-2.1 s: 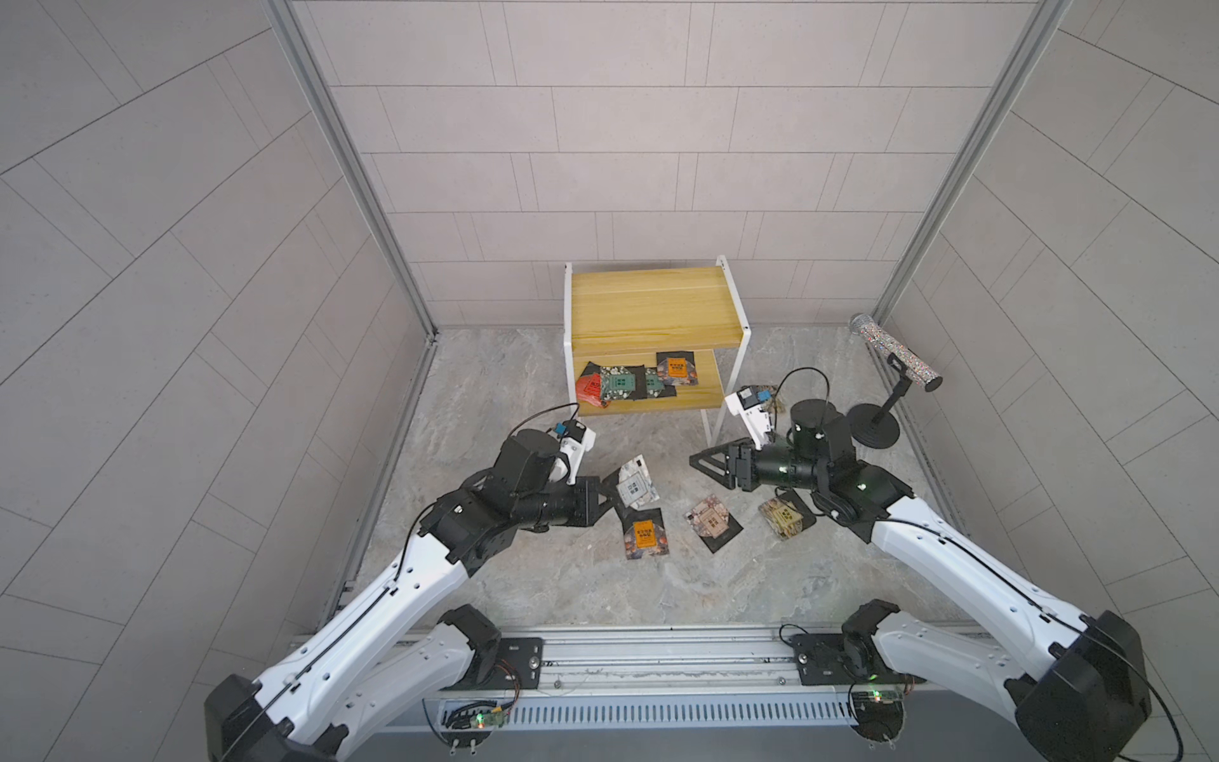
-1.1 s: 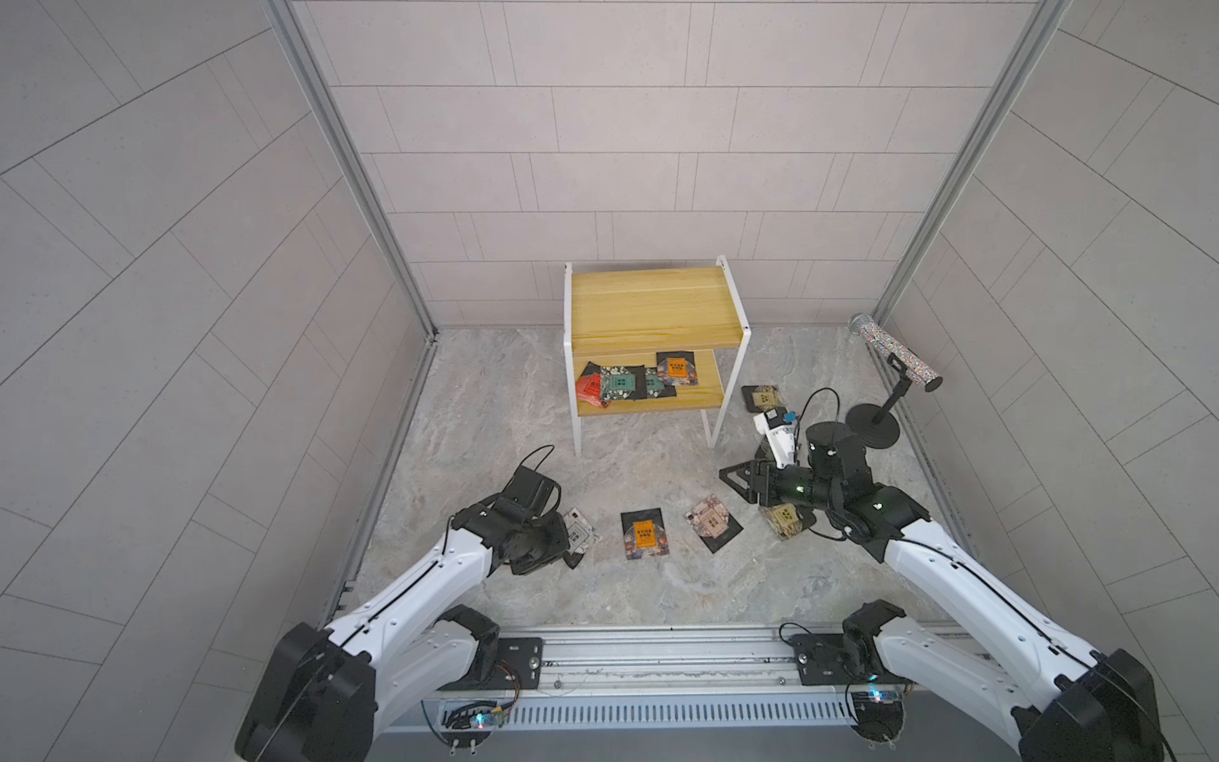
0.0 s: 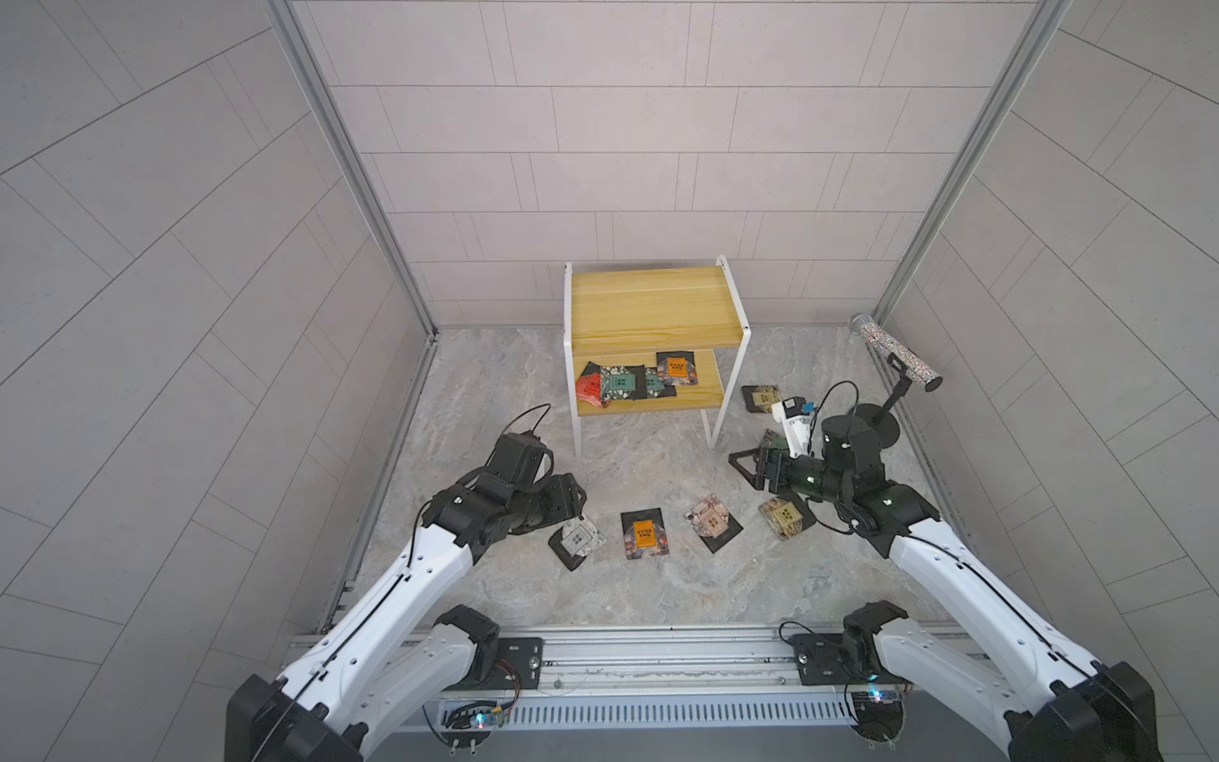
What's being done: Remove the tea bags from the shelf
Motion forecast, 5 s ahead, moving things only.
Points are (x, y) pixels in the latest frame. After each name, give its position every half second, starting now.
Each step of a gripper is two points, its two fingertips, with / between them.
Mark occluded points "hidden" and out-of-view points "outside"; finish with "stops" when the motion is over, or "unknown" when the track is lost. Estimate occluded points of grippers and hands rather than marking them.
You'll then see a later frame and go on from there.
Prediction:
green and black tea bag: (623, 383) (623, 383) (623, 383) (623, 383) (623, 383) (623, 383) (625, 386) (627, 389) (628, 391) (630, 393) (627, 418)
left gripper: (575, 480)/(585, 505) (590, 458)/(599, 477) (585, 450)/(594, 467) (570, 450)/(580, 468) (556, 457)/(568, 474) (548, 460)/(560, 477) (547, 463)/(560, 480) (547, 463)/(560, 480) (548, 461)/(561, 478) (549, 453)/(565, 469) (551, 435)/(577, 448)
right gripper: (728, 455)/(733, 465) (707, 453)/(701, 463) (686, 441)/(663, 454) (666, 415)/(640, 436) (644, 394)/(617, 427) (636, 387)/(617, 419) (634, 390)/(624, 411) (634, 395)/(630, 403) (637, 395)/(633, 403) (641, 396)/(638, 403) (641, 421)/(638, 428)

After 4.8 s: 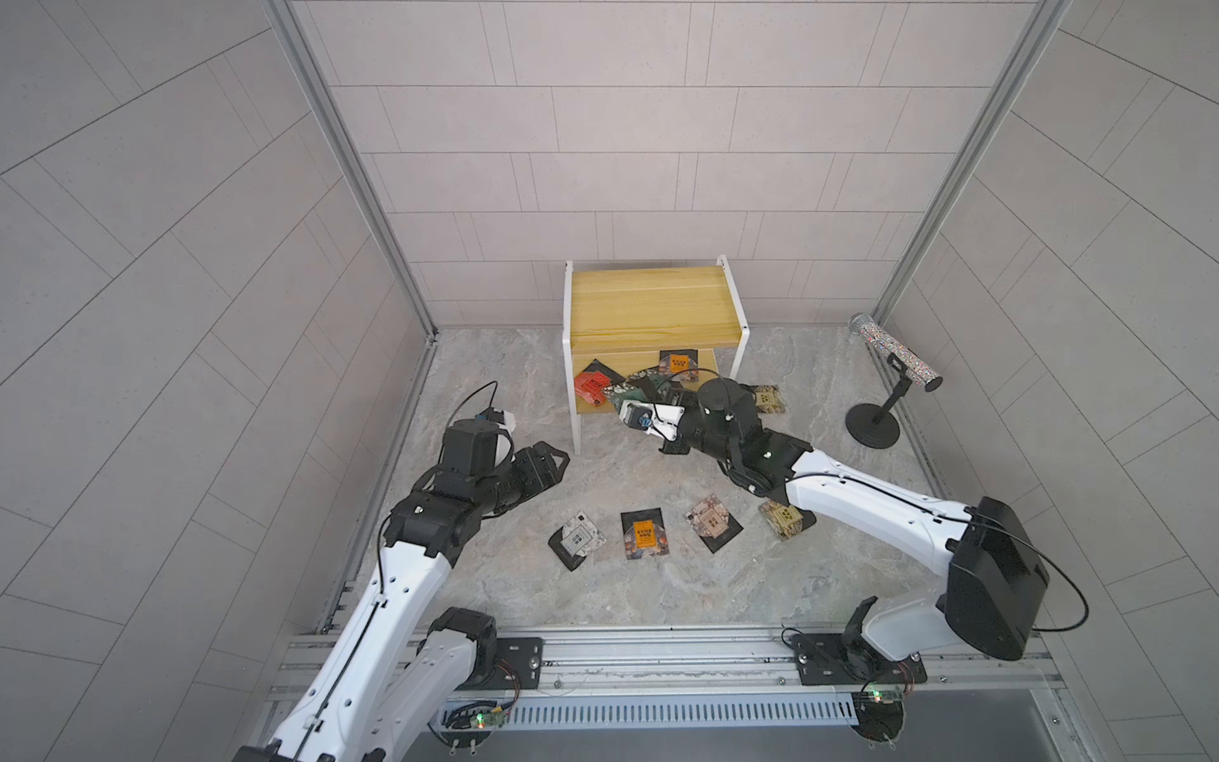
green and black tea bag: (630, 396) (623, 450) (618, 457) (611, 465) (569, 491) (527, 517) (506, 535) stops
left gripper: (551, 444)/(570, 459) (551, 421)/(589, 431) (580, 437)/(596, 444) (590, 446)/(594, 451) (557, 476)/(561, 482) (524, 506)/(528, 512) (503, 528)/(507, 534) (498, 535)/(503, 540) (491, 528)/(507, 541) (503, 490)/(526, 512) (528, 417)/(549, 444)
right gripper: (644, 398)/(640, 406) (638, 455)/(634, 461) (632, 460)/(628, 466) (630, 450)/(621, 480) (673, 442)/(658, 466) (716, 434)/(696, 451) (732, 432)/(709, 446) (730, 431)/(705, 446) (729, 431)/(705, 447) (726, 436)/(701, 453) (709, 451)/(684, 478)

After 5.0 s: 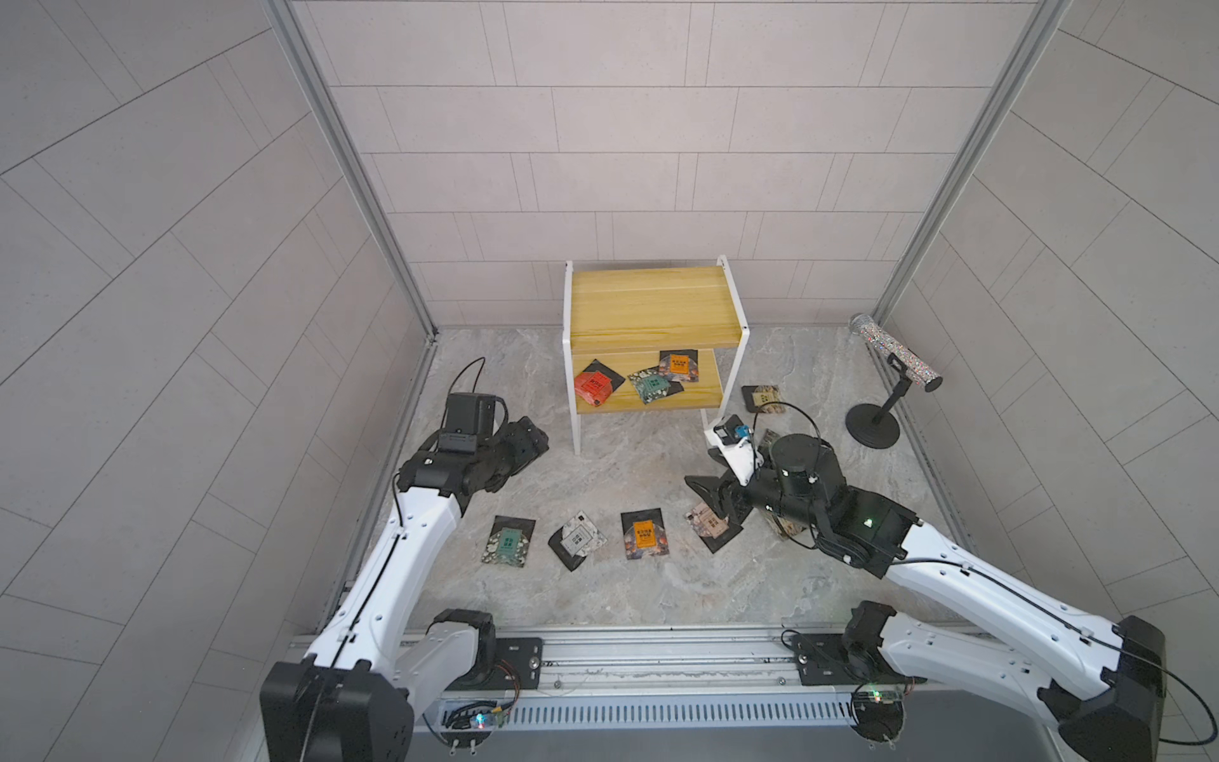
red and black tea bag: (598, 383) (598, 383) (598, 383) (598, 383) (592, 383) (579, 387) (559, 394) (540, 415) (530, 451) (520, 473) (518, 479)
left gripper: (528, 417)/(549, 444) (533, 368)/(560, 391) (551, 354)/(574, 378) (575, 358)/(585, 379) (582, 372)/(584, 383) (568, 378)/(570, 384) (549, 384)/(551, 390) (530, 407)/(532, 413) (524, 442)/(526, 448) (515, 462)/(517, 467) (511, 460)/(511, 474)

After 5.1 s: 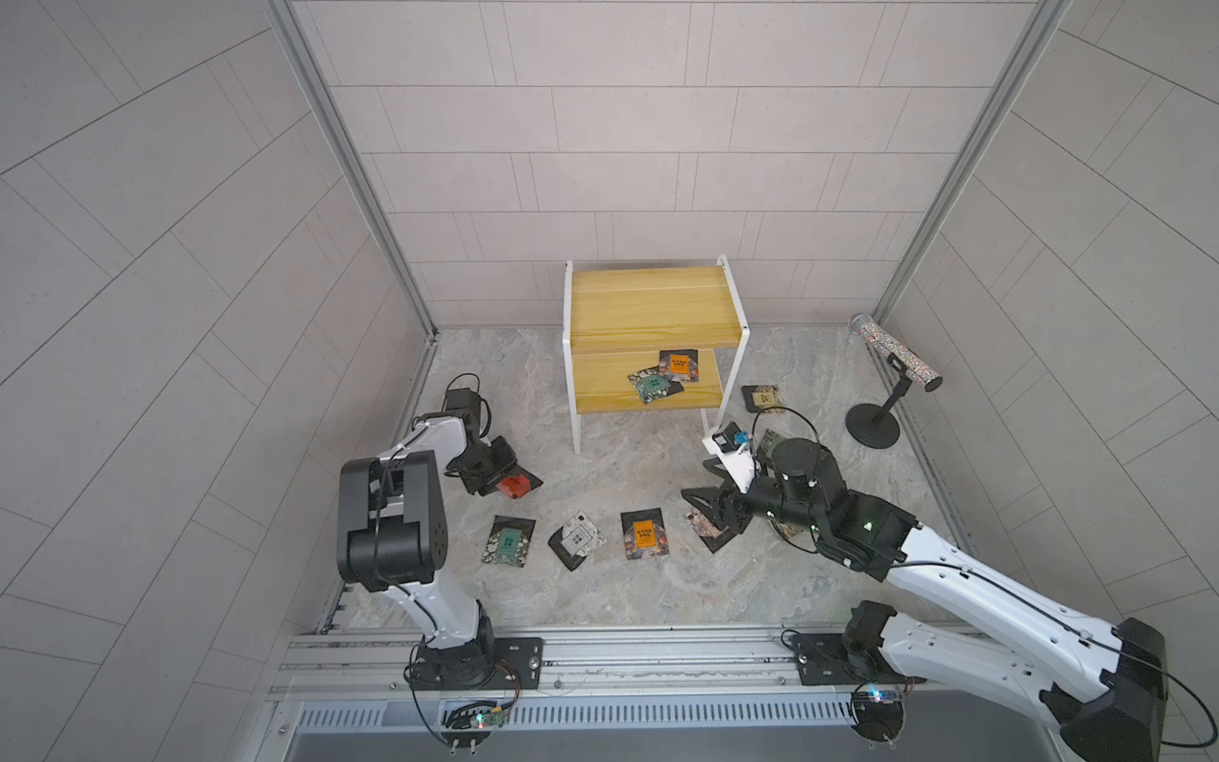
left gripper: (511, 459)/(511, 474) (513, 445)/(501, 474) (524, 435)/(514, 466) (541, 426)/(541, 452) (567, 440)/(580, 456) (590, 437)/(624, 461) (623, 411)/(652, 449) (639, 394)/(665, 429) (652, 382)/(673, 412) (653, 389)/(666, 408) (653, 395)/(660, 404)
right gripper: (705, 463)/(682, 491) (703, 462)/(681, 491) (708, 457)/(684, 487) (715, 451)/(690, 480) (730, 445)/(702, 473) (753, 452)/(723, 477) (765, 457)/(735, 482) (774, 460)/(741, 483) stops

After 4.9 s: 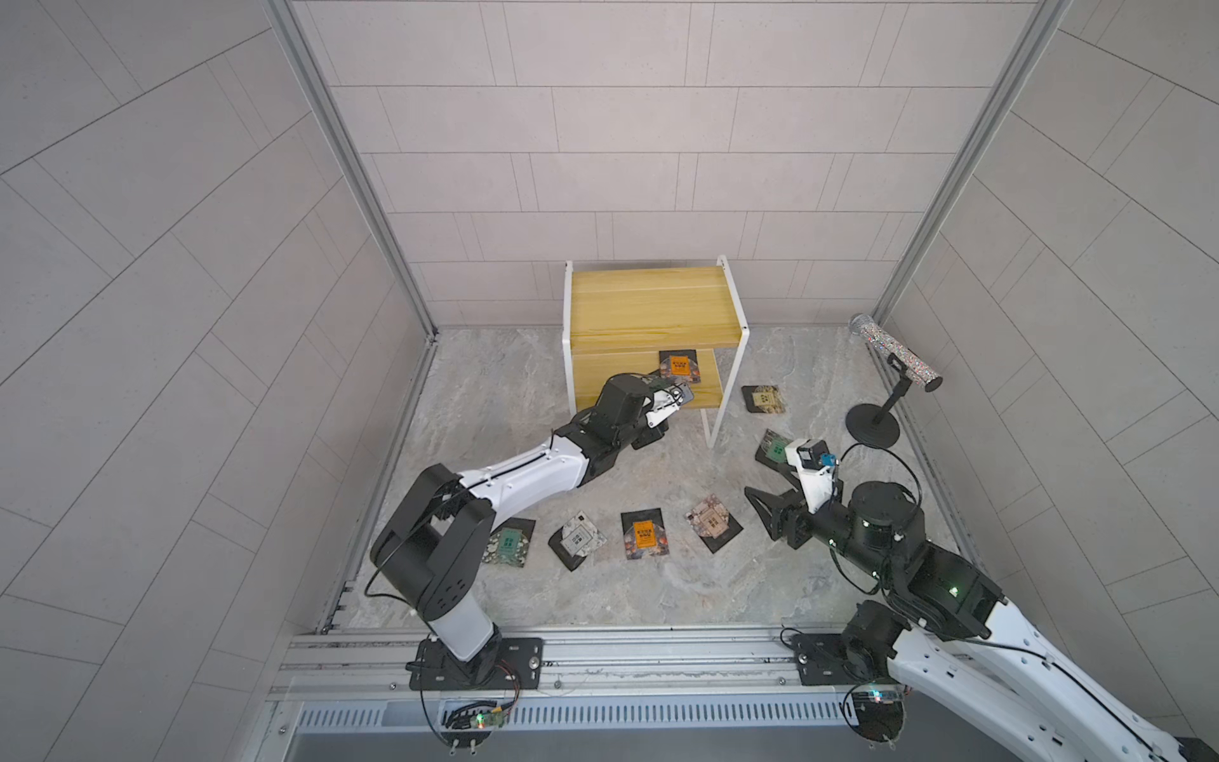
green and black tea bag: (655, 389) (653, 394) (646, 399) (636, 410) (608, 429) (554, 429) hidden hidden hidden hidden (463, 476)
left gripper: (653, 394)/(661, 404) (649, 400)/(655, 406) (641, 406)/(647, 412) (630, 417)/(636, 423) (600, 436)/(606, 442) (551, 436)/(556, 440) (507, 413)/(512, 417) (490, 437)/(496, 440) (478, 456)/(484, 460) (469, 458)/(487, 468) (465, 444)/(499, 461)
right gripper: (777, 469)/(743, 490) (777, 469)/(745, 488) (777, 469)/(745, 488) (777, 469)/(743, 486) (768, 463)/(733, 484) (750, 459)/(716, 482) (750, 453)/(718, 478) (756, 455)/(724, 475) stops

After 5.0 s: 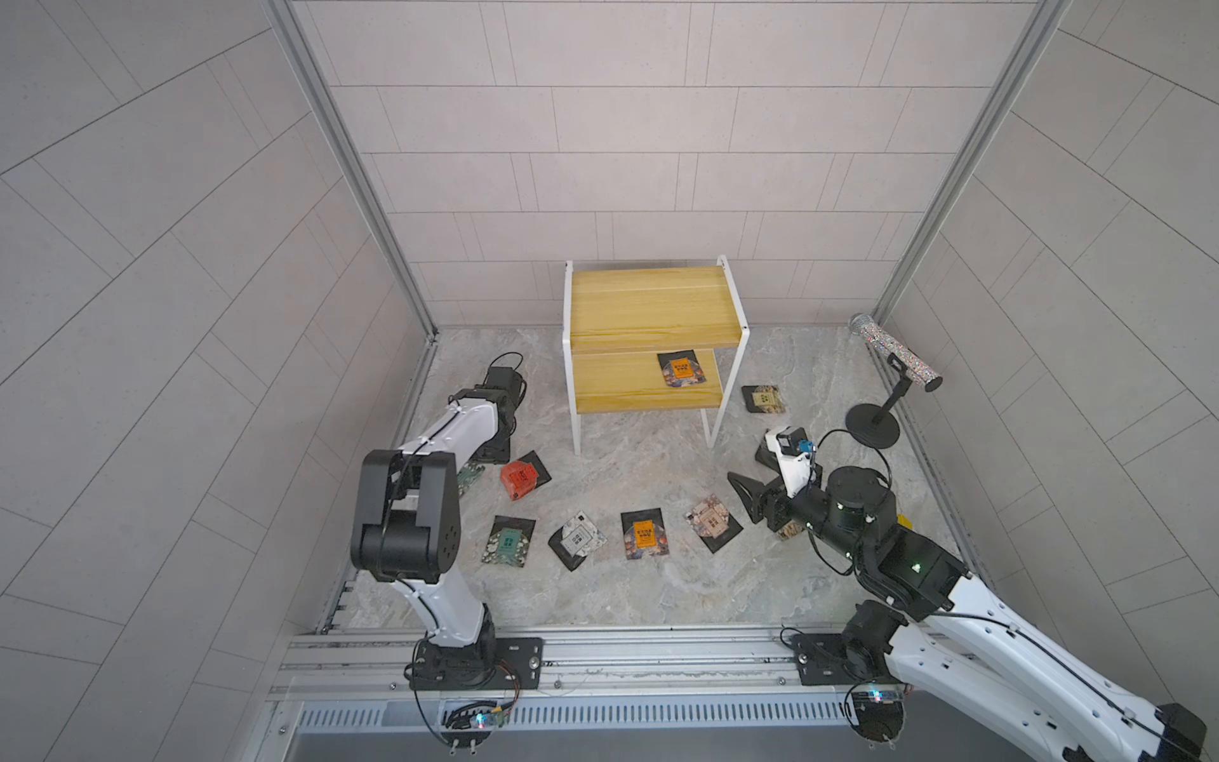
orange and black tea bag: (682, 368) (682, 368) (682, 368) (682, 368) (682, 368) (682, 368) (682, 368) (689, 366) (701, 366) (712, 365) (728, 362)
left gripper: (465, 444)/(499, 461) (481, 417)/(509, 436) (520, 408)/(532, 429) (572, 421)/(581, 436) (589, 434)/(598, 447) (596, 439)/(605, 452) stops
right gripper: (760, 455)/(728, 474) (757, 452)/(724, 470) (744, 426)/(744, 443) (764, 381)/(770, 392) (754, 344)/(751, 360) (715, 347)/(728, 366) (693, 358)/(709, 370) (695, 360)/(702, 367) (704, 360)/(708, 366) (728, 355)/(730, 366) (744, 351)/(747, 360)

